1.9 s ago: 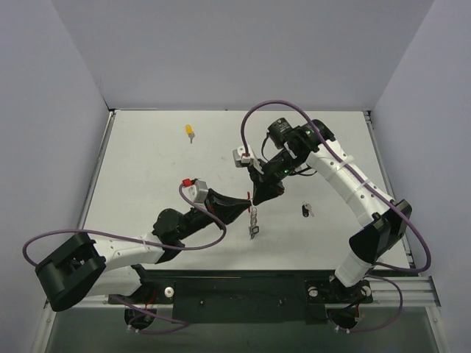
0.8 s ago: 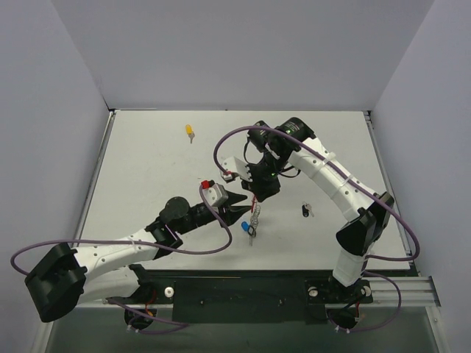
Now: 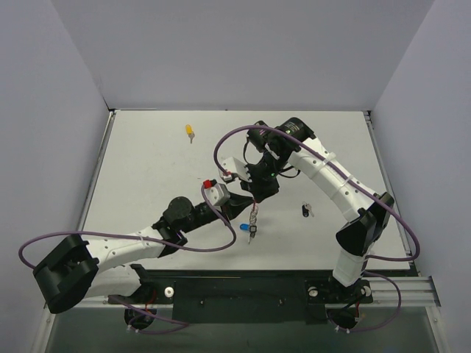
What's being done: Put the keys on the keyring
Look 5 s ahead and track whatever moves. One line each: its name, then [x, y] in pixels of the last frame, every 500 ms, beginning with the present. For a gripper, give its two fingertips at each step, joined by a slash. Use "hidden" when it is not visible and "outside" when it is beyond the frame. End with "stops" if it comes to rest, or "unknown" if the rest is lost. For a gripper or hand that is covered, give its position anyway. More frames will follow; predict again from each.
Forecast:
red-handled keyring with keys: [252, 219] [250, 215] [247, 208] [246, 207] [247, 207] [249, 209] [249, 210] [249, 210] [247, 212] [243, 216] [242, 214]
robot's left gripper: [253, 199]/[253, 199] [249, 199]/[249, 199] [244, 192]/[244, 192] [244, 191]/[244, 191] [245, 192]/[245, 192] [246, 193]/[246, 193] [246, 194]/[246, 194] [247, 194]/[247, 194] [247, 195]/[247, 195] [243, 200]/[243, 200] [239, 197]/[239, 197]
robot's right gripper: [257, 203]/[256, 201] [258, 204]/[255, 193] [263, 200]/[261, 190] [262, 200]/[259, 190] [255, 201]/[253, 193] [252, 197]/[251, 190] [249, 197]/[249, 195] [249, 198]/[248, 196] [249, 199]/[249, 197] [247, 203]/[247, 201] [255, 208]/[252, 200]

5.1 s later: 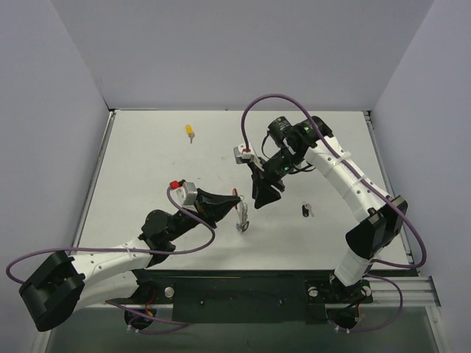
red-handled keyring with keys: [241, 213] [247, 219] [248, 218] [245, 216] [248, 217] [251, 220] [248, 217] [249, 219] [250, 219] [250, 219] [247, 215]
robot's left gripper: [239, 197]/[239, 197] [242, 200]/[242, 200] [244, 200]/[244, 200] [245, 200]/[245, 200] [245, 202]/[245, 202] [239, 201]/[243, 211] [241, 203]/[246, 212] [242, 197]/[247, 204] [246, 197]/[248, 200] [248, 199]/[248, 199] [239, 199]/[239, 199]

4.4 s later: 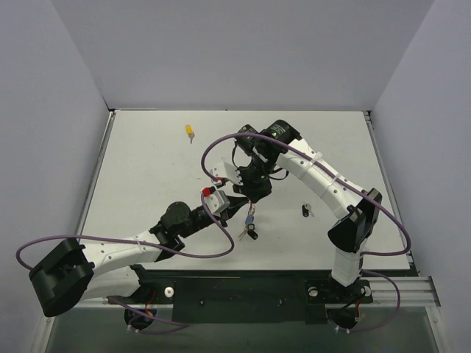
red-handled keyring with keys: [250, 219] [248, 215] [245, 212] [244, 202] [255, 196] [258, 212] [244, 221] [253, 217] [251, 220] [249, 224] [246, 227]
robot's left gripper: [248, 199]/[248, 199] [239, 200]/[239, 200] [242, 202]/[242, 202] [244, 189]/[244, 189] [242, 183]/[242, 183] [247, 200]/[247, 200] [248, 201]/[248, 201] [247, 203]/[247, 203] [247, 205]/[247, 205] [247, 206]/[247, 206] [246, 211]/[246, 211]
robot's right gripper: [253, 203]/[253, 201] [258, 203]/[257, 192] [253, 205]/[253, 197] [256, 190]/[257, 182] [274, 191]/[267, 170] [264, 203]/[253, 182] [259, 211]/[249, 195] [255, 214]/[248, 203] [253, 211]/[251, 209] [253, 213]/[252, 211] [252, 219]/[251, 217]

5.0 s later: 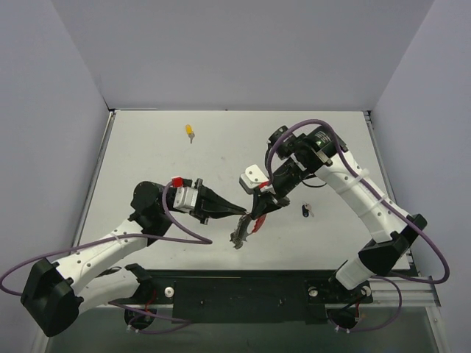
red-handled keyring with keys: [246, 227] [244, 225] [242, 223] [242, 220] [243, 215] [245, 212] [246, 212] [242, 213] [250, 215] [255, 205] [255, 208]
robot's left gripper: [246, 211]/[246, 211] [244, 216]/[244, 216] [241, 214]/[241, 214] [240, 197]/[240, 197] [241, 196]/[241, 196] [243, 197]/[243, 197] [243, 197]/[243, 197] [243, 196]/[243, 196] [234, 188]/[238, 198] [246, 192]/[250, 203] [251, 186]/[254, 192]
robot's right gripper: [252, 219]/[250, 217] [247, 223]/[245, 221] [256, 217]/[248, 204] [254, 204]/[250, 197] [254, 199]/[252, 191] [249, 203]/[247, 198] [247, 203]/[246, 200] [246, 202]/[246, 201] [255, 203]/[255, 201] [262, 191]/[262, 189] [261, 192]/[261, 189]

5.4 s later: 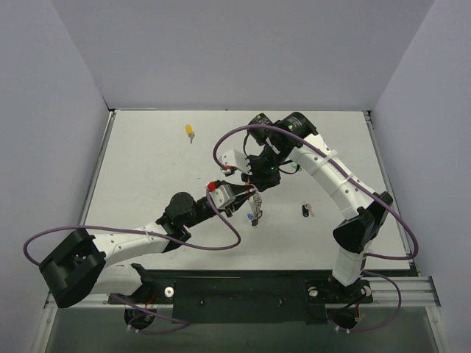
robot's left gripper: [253, 186]/[255, 191] [254, 187]/[255, 189] [255, 189]/[255, 189] [245, 186]/[245, 186] [248, 188]/[248, 188] [249, 189]/[249, 189] [248, 188]/[248, 188] [248, 188]/[248, 188] [249, 189]/[249, 190] [242, 179]/[246, 186] [252, 186]/[257, 197]
robot's right gripper: [260, 192]/[259, 189] [260, 192]/[259, 190] [261, 194]/[260, 185] [271, 194]/[267, 183] [260, 194]/[258, 183] [255, 193]/[253, 184] [253, 192]/[252, 188] [252, 193]/[251, 190] [253, 193]/[253, 191] [262, 194]/[262, 193] [267, 195]/[267, 193]

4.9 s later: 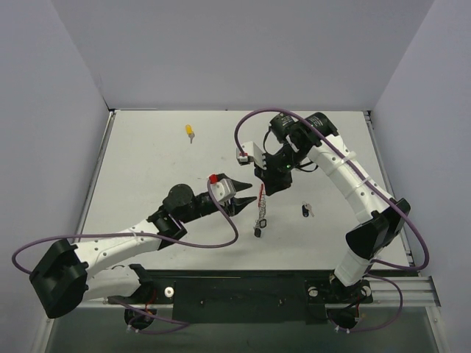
robot's left gripper: [251, 185]/[256, 196] [260, 188]/[263, 197] [264, 190]/[265, 194] [265, 190]/[266, 194] [265, 192]/[266, 194] [266, 193]/[266, 193] [262, 196]/[262, 196] [259, 192]/[259, 192] [257, 192]/[257, 192] [257, 194]/[257, 194] [256, 196]/[256, 196]

